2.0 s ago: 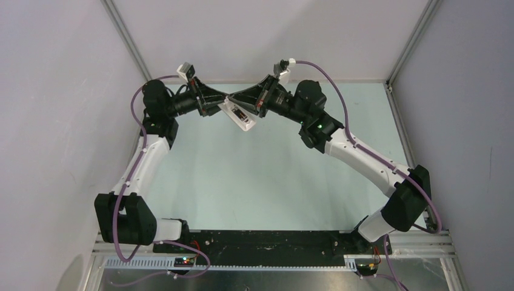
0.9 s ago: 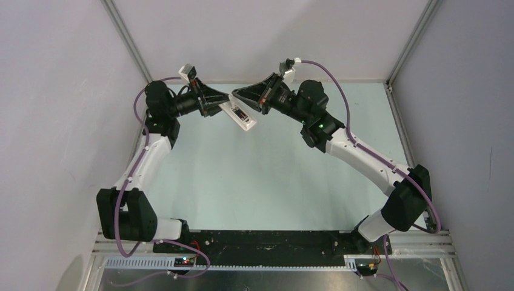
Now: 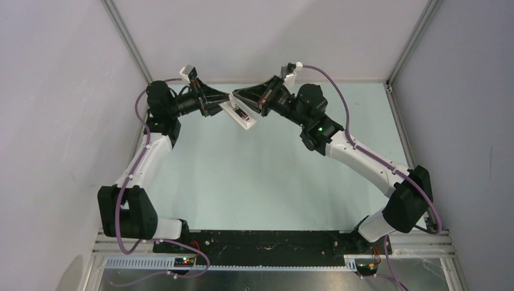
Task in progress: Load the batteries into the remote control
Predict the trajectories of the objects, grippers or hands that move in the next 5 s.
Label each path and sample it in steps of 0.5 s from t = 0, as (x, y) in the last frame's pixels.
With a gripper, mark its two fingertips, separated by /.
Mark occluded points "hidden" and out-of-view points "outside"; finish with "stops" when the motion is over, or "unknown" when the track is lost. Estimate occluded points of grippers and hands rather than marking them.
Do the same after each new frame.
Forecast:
white remote control: (239, 113) (239, 113) (239, 113) (239, 113) (239, 113) (239, 113) (239, 110) (239, 109) (238, 108) (238, 112) (239, 126)
small white labelled battery cover: (233, 102) (233, 102) (232, 101) (233, 102) (233, 102) (233, 101) (234, 100) (236, 101) hidden hidden (224, 182)
robot's left gripper: (234, 100)/(234, 97) (234, 100)/(234, 97) (234, 100)/(234, 97) (235, 100)/(234, 97) (235, 100)/(234, 97) (235, 100)/(234, 97) (234, 97)/(233, 94) (235, 97)/(234, 93) (234, 95)/(233, 92) (235, 101)/(234, 98) (235, 115)/(235, 112)
robot's right gripper: (235, 91)/(235, 91) (234, 91)/(234, 91) (233, 92)/(233, 92) (234, 93)/(234, 93) (235, 92)/(235, 92) (235, 92)/(235, 92) (235, 91)/(235, 91) (238, 95)/(238, 95) (240, 108)/(240, 108) (245, 119)/(245, 119) (259, 128)/(263, 130)

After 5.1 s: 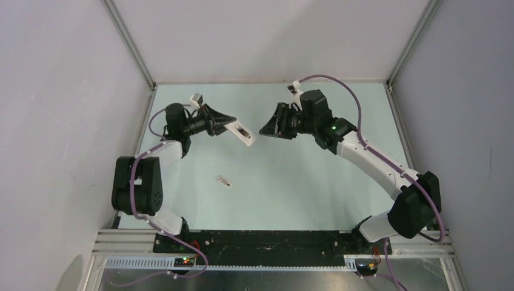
white remote control: (239, 132) (224, 136) (203, 134) (194, 135) (197, 136) (231, 151) (263, 166) (268, 171) (266, 175) (264, 180) (263, 182)
small white labelled battery cover: (224, 182) (224, 182) (224, 182) (226, 182) (244, 184) (276, 175) (295, 164) (296, 161) (294, 163) (293, 164) (290, 164)
robot's left gripper: (236, 122)/(236, 119) (220, 127)/(220, 124) (196, 126)/(197, 124) (188, 129)/(189, 126) (188, 130)/(189, 127) (232, 142)/(233, 140) (263, 155)/(265, 153) (263, 163)/(265, 161) (254, 176)/(262, 169) (238, 181)/(250, 168) (242, 167)/(261, 162)
robot's right gripper: (260, 132)/(267, 133) (231, 183)/(243, 168) (212, 181)/(224, 165) (217, 181)/(224, 171) (230, 181)/(234, 177) (276, 168)/(281, 167) (295, 154)/(300, 156) (295, 154)/(299, 156) (294, 157)/(298, 159) (293, 156)/(296, 159) (291, 159)/(294, 163)

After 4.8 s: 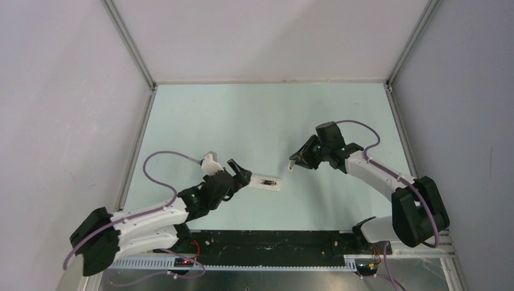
small white labelled battery cover: (292, 165) (288, 162) (287, 161) (286, 161) (285, 161) (285, 166) (285, 170) (283, 170) (282, 173) (281, 182) (271, 179)
robot's left gripper: (233, 181)/(249, 171) (257, 167)/(276, 169) (280, 161)/(293, 167) (284, 164)/(287, 166) (285, 163)/(285, 163) (280, 163)/(280, 163) (282, 171)/(282, 171) (278, 170)/(278, 170) (272, 169)/(279, 167) (242, 173)/(258, 169) (237, 178)/(250, 175)
robot's right gripper: (291, 158)/(295, 161) (290, 155)/(291, 160) (287, 159)/(288, 164) (286, 159)/(287, 164) (283, 155)/(286, 171) (296, 147)/(304, 162) (284, 165)/(291, 167) (283, 167)/(284, 167) (283, 170)/(283, 170) (287, 182)/(287, 182) (280, 183)/(280, 183)

